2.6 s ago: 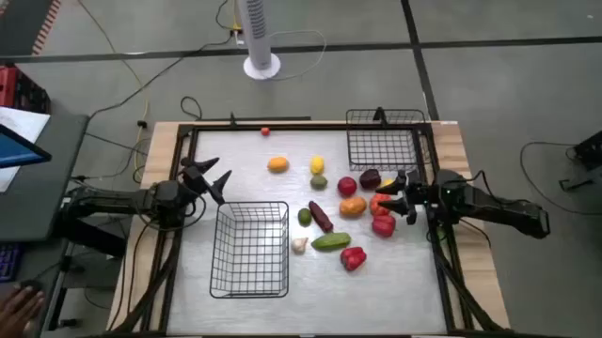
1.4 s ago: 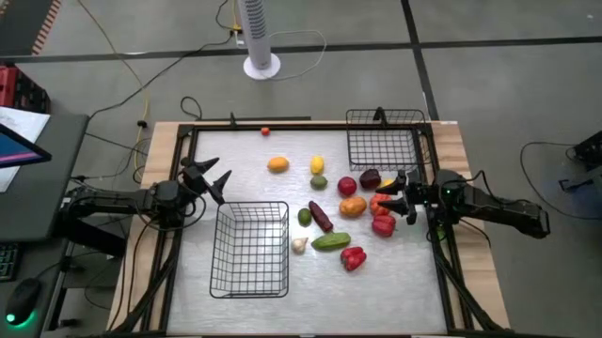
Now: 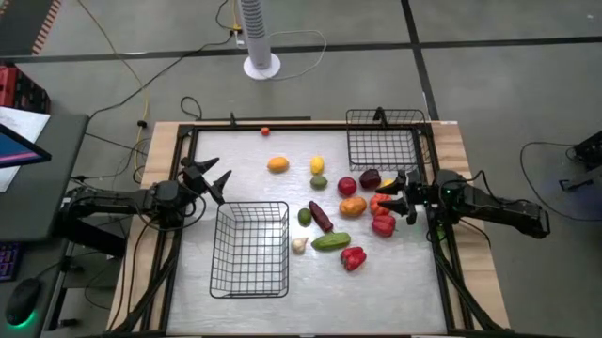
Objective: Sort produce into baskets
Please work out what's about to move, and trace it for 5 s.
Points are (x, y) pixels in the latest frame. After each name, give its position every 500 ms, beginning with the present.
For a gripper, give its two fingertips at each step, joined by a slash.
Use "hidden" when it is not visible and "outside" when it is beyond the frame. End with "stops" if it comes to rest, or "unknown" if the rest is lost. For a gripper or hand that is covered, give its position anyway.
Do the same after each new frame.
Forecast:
robot's left gripper: (220, 160)/(231, 171) (220, 160)/(231, 171) (221, 162)/(230, 169) (219, 160)/(227, 165) (226, 155)/(234, 160) (255, 146)/(265, 155) (281, 146)/(290, 157) (282, 153)/(289, 166) (281, 152)/(286, 166) (276, 162)/(281, 175) (272, 160)/(275, 170)
robot's right gripper: (377, 203)/(375, 191) (377, 203)/(375, 191) (377, 201)/(375, 189) (376, 196)/(376, 184) (375, 194)/(375, 181) (369, 193)/(369, 180) (368, 196)/(367, 182) (368, 200)/(367, 185) stops

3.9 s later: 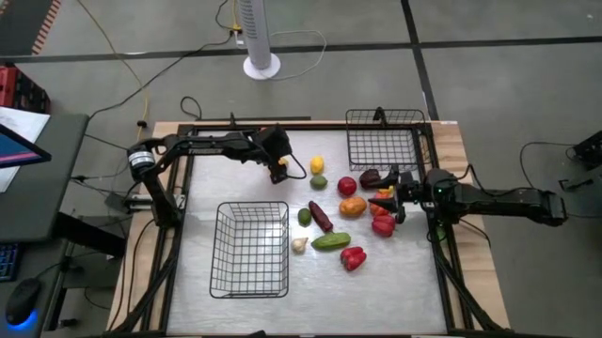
orange mango: (277, 164) (280, 165) (282, 166) (283, 171) (276, 192) (269, 214) (266, 228) (269, 230) stops
robot's left gripper: (280, 151)/(286, 166) (276, 161)/(281, 174) (275, 160)/(279, 170) (279, 183)/(282, 195) (266, 216)/(269, 232) (275, 198)/(283, 217) (306, 190)/(312, 207) (309, 207)/(312, 224) (313, 204)/(315, 220) (307, 209)/(307, 226) (305, 210)/(305, 222)

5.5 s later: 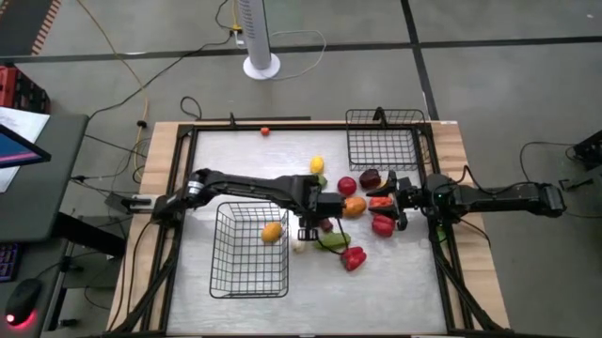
robot's left gripper: (313, 206)/(313, 217) (286, 235)/(286, 247) (253, 233)/(257, 246) (271, 227)/(276, 248) (312, 225)/(316, 245) (308, 233)/(309, 252) (301, 233)/(301, 252) (301, 236)/(301, 249) (302, 239)/(302, 246) (309, 220)/(309, 227) (292, 227)/(293, 235)

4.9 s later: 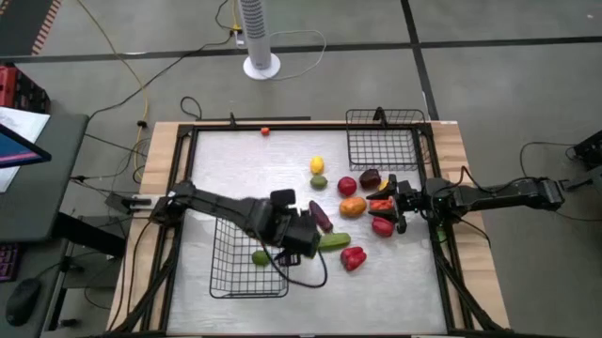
white garlic bulb: hidden hidden hidden hidden hidden (358, 138) (367, 143) (388, 157) stops
robot's left gripper: (295, 222)/(296, 230) (277, 232)/(277, 239) (281, 220)/(282, 227) (309, 195)/(309, 203) (337, 151)/(339, 158) (358, 135)/(361, 142) (358, 134)/(363, 146) (340, 131)/(341, 148) (314, 144)/(315, 158) (276, 132)/(284, 140) (263, 133)/(274, 138)
robot's right gripper: (368, 213)/(366, 198) (368, 213)/(366, 198) (368, 213)/(366, 198) (368, 213)/(366, 198) (368, 213)/(366, 198) (368, 212)/(366, 198) (367, 204)/(366, 189) (366, 202)/(367, 188) (366, 209)/(367, 197) (366, 205)/(367, 192) (367, 199)/(367, 184)

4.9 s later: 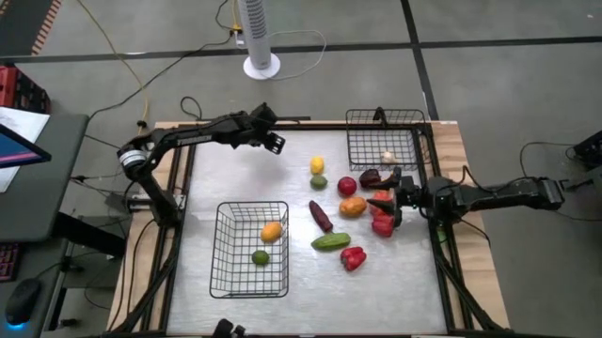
small red fruit: hidden hidden hidden hidden hidden hidden hidden hidden hidden (283, 170) (271, 205)
robot's left gripper: (262, 134)/(273, 139) (267, 131)/(278, 136) (265, 137)/(275, 141) (263, 133)/(274, 137) (259, 132)/(274, 135) (260, 130)/(275, 133) (256, 129)/(271, 132) (260, 130)/(270, 132) (266, 135)/(270, 137) (277, 142)/(281, 146) (268, 225)/(268, 231)

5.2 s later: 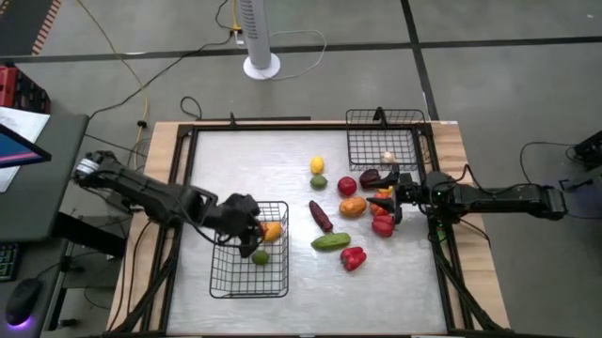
small red fruit: (262, 228) (269, 248) stops
dull green avocado: (318, 182) (318, 182) (318, 182) (318, 182) (318, 182) (318, 182) hidden hidden hidden hidden (332, 171)
robot's left gripper: (262, 226)/(265, 234) (270, 223)/(276, 238) (287, 177)/(294, 194) (291, 150)/(296, 169) (259, 143)/(266, 162) (254, 142)/(262, 161) (254, 142)/(262, 161) (253, 141)/(262, 159) stops
robot's right gripper: (366, 199)/(366, 185) (369, 209)/(365, 195) (352, 207)/(351, 192) (330, 233)/(328, 216) (315, 220)/(317, 205) (314, 219)/(314, 203) (311, 211)/(315, 188) (313, 197)/(316, 179) (312, 192)/(314, 176) (315, 177)/(318, 160) (316, 166)/(323, 147)

